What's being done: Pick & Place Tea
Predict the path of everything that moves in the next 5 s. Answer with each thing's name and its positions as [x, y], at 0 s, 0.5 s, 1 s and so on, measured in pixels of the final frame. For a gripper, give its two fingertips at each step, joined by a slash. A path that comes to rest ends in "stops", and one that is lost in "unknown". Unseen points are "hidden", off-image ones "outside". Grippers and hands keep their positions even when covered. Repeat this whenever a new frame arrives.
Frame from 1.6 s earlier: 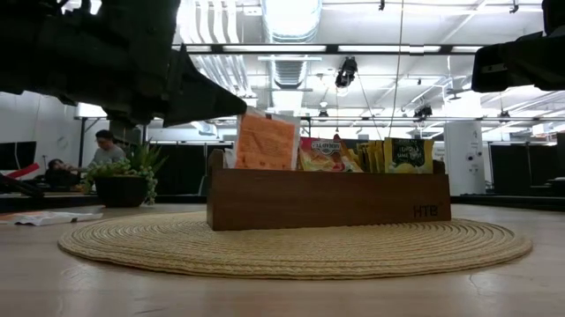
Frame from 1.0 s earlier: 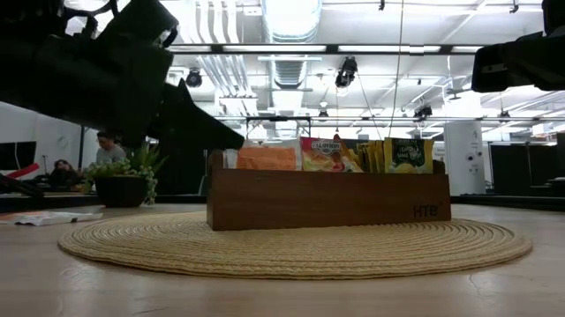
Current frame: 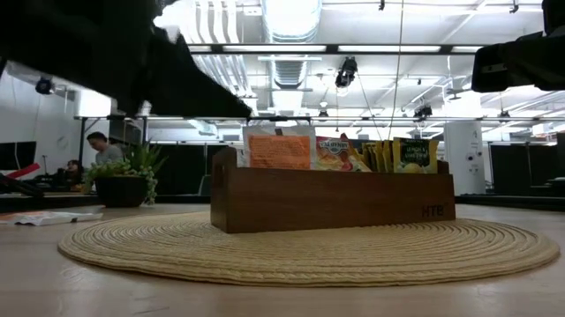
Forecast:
orange tea packet: [41, 217] [41, 217] [41, 217] [40, 217] [40, 217] [39, 217] [82, 162] [168, 69] [239, 11] [270, 55] [290, 123]
robot's left gripper: [224, 86]/[228, 82] [151, 79]/[151, 69] [76, 144]/[70, 139] [30, 172]/[30, 173] [40, 181]/[38, 182] [36, 194]/[35, 196] [70, 160]/[70, 160] outside outside outside [264, 64]/[264, 64]

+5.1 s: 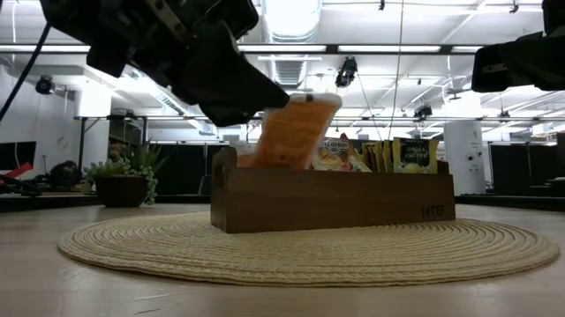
orange tea packet: [277, 173] [276, 172] [275, 171] [274, 171] [272, 171] [272, 169] [272, 167] [272, 166] [270, 162] [269, 155] [267, 152]
orange tea packet: [294, 137] [287, 141] [280, 145] [273, 153] [265, 169] [265, 170] [266, 166] [267, 166] [266, 164] [265, 158] [263, 153]
robot's left gripper: [262, 71]/[262, 71] [255, 77]/[255, 77] [253, 85]/[253, 85] [235, 101]/[235, 101] [236, 120]/[235, 119] [239, 114]/[234, 100] [232, 104]/[229, 94] [232, 105]/[229, 95] [230, 106]/[229, 102] [227, 101]/[227, 101] [222, 93]/[222, 93]

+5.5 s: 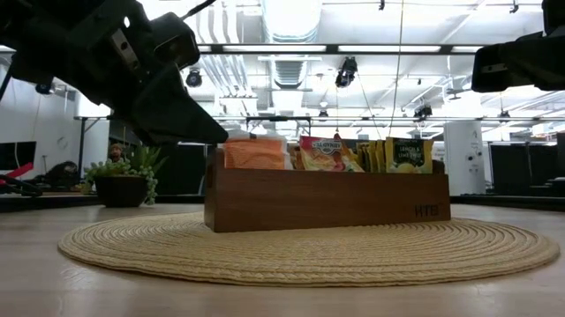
robot's left gripper: [211, 111]/[211, 111] [210, 111]/[207, 103] [229, 73]/[226, 59] [206, 29]/[193, 7] [187, 67]/[172, 52] [190, 94]/[180, 85] [206, 87]/[206, 82] [214, 90]/[211, 81] [196, 88]/[193, 79] [158, 59]/[151, 47] [145, 54]/[136, 41]

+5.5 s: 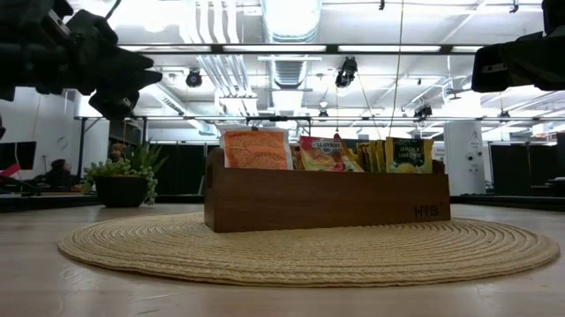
robot's left gripper: [150, 66]/[143, 55] [142, 53]/[135, 41] [126, 39]/[117, 26] [128, 36]/[119, 24] [127, 50]/[118, 39] [131, 79]/[124, 71] stops

